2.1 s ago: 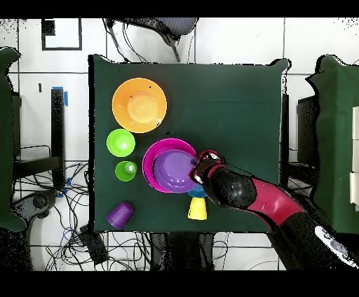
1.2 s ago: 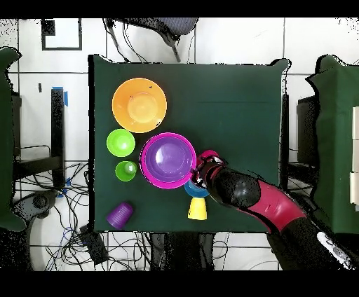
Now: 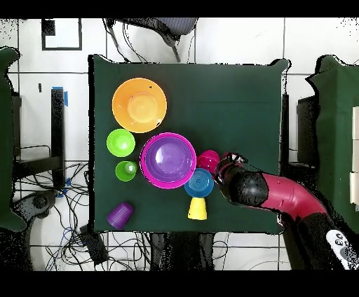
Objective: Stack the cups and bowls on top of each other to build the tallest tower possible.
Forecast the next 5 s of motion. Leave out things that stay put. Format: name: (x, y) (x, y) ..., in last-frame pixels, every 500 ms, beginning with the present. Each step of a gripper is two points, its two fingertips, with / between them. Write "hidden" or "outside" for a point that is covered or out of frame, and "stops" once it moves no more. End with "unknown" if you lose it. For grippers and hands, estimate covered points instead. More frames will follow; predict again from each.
gripper: (220, 168)/(225, 158) (227, 169)/(232, 159) (225, 177)/(231, 168) (218, 179)/(223, 170) (219, 174)/(225, 166) (214, 166)/(220, 157) (213, 159)/(219, 150) (210, 159)/(216, 150) (211, 161)/(217, 152) (213, 166)/(219, 157) (211, 171)/(216, 162)

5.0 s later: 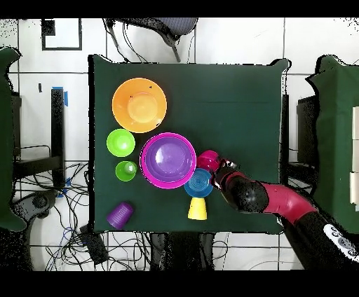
small pink bowl: (209, 161) (210, 162) (208, 162) (207, 161) (207, 156) (206, 147) (210, 150) stops
gripper: (212, 171)/(217, 161) (213, 170)/(219, 161) (212, 171)/(216, 161) (215, 165)/(221, 156) (218, 162)/(223, 154) (221, 158)/(221, 158) (219, 157)/(219, 157) (220, 154)/(220, 154) (221, 156)/(225, 149) (220, 157)/(226, 149) (217, 158)/(222, 149)

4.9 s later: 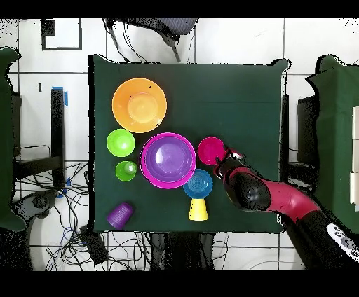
gripper: (217, 158)/(223, 149) (208, 168)/(212, 159) (202, 176)/(206, 166) (201, 178)/(205, 169) (203, 179)/(207, 169) (206, 178)/(209, 168) (208, 173)/(212, 163) (211, 162)/(216, 153) (209, 162)/(213, 152) (206, 164)/(210, 154) (210, 167)/(213, 157)

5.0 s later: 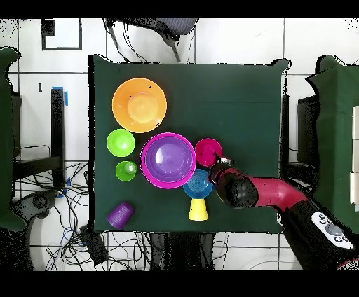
small pink bowl: (209, 152) (209, 152) (210, 153) (213, 154) (215, 156) (215, 156) (216, 157) (216, 158) (216, 158) (214, 155) (212, 153)
gripper: (210, 167)/(213, 157) (214, 170)/(218, 160) (215, 171)/(219, 162) (215, 173)/(218, 164) (215, 175)/(219, 166) (215, 176)/(218, 167) (215, 177)/(218, 168) (215, 180)/(218, 170) (215, 179)/(218, 169) (214, 174)/(217, 165) (212, 170)/(215, 160)

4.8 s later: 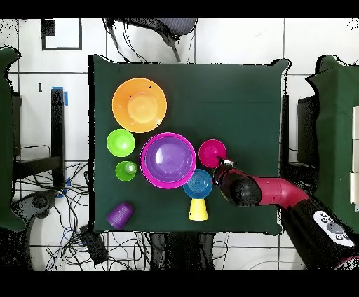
small pink bowl: (213, 154) (212, 151) (212, 149) (215, 147) (231, 145) (231, 146) (212, 141) (200, 138) (192, 137) (183, 142) (176, 146)
gripper: (214, 170)/(217, 161) (208, 167)/(209, 162) (207, 162)/(207, 162) (207, 161)/(207, 161) (226, 159)/(226, 159) (231, 162)/(231, 162) (209, 158)/(209, 158) (198, 154)/(198, 154) (193, 154)/(193, 154) (181, 159)/(181, 159) (177, 162)/(177, 162)

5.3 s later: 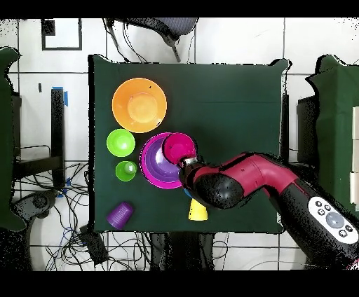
small pink bowl: (179, 149) (181, 157) (177, 161) (168, 159) (166, 159) (173, 159) (177, 161) (174, 162) stops
gripper: (180, 165)/(180, 165) (181, 174)/(181, 174) (178, 178)/(178, 178) (168, 176)/(168, 176) (166, 176)/(166, 176) (174, 175)/(174, 175) (181, 176)/(179, 171) (182, 179)/(179, 170) (182, 179)/(179, 169) (193, 176)/(191, 166) (217, 168)/(216, 157)

